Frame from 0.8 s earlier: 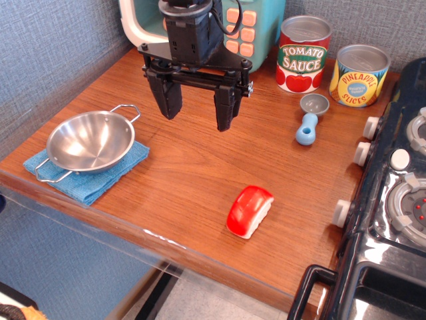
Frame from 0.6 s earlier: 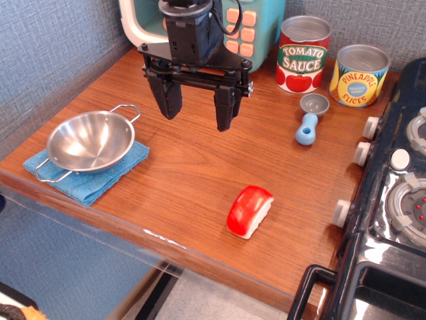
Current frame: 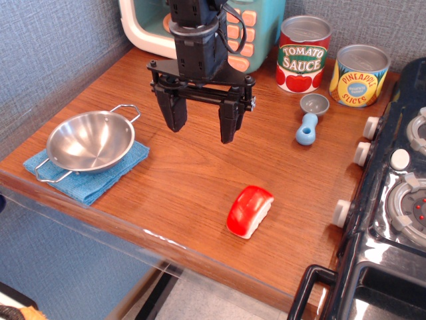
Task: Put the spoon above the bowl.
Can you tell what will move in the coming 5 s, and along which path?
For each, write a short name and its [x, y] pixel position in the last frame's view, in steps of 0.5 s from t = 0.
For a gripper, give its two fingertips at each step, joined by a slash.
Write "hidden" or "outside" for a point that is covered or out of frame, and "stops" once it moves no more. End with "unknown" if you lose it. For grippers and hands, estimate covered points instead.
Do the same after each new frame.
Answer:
spoon with blue handle and gray scoop: [311, 118] [311, 118] [311, 118] [311, 118] [310, 118] [294, 109] [239, 78] [175, 58] [132, 63] [117, 76] [120, 87]
black robot gripper: [176, 131]/[227, 142] [217, 131]/[268, 139] [240, 130]/[289, 140] [263, 130]/[310, 141] [284, 133]/[319, 141] [276, 126]/[301, 132] [222, 94]/[246, 100] [157, 75]/[179, 80] [114, 79]/[135, 84] [99, 88]/[120, 94] [101, 98]/[131, 106]

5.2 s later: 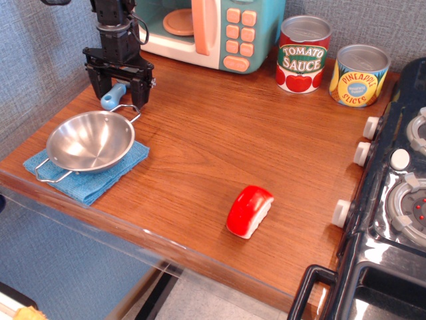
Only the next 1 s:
black robot gripper: [102, 99]/[139, 109] [119, 71]/[157, 81] [140, 65]/[177, 76]

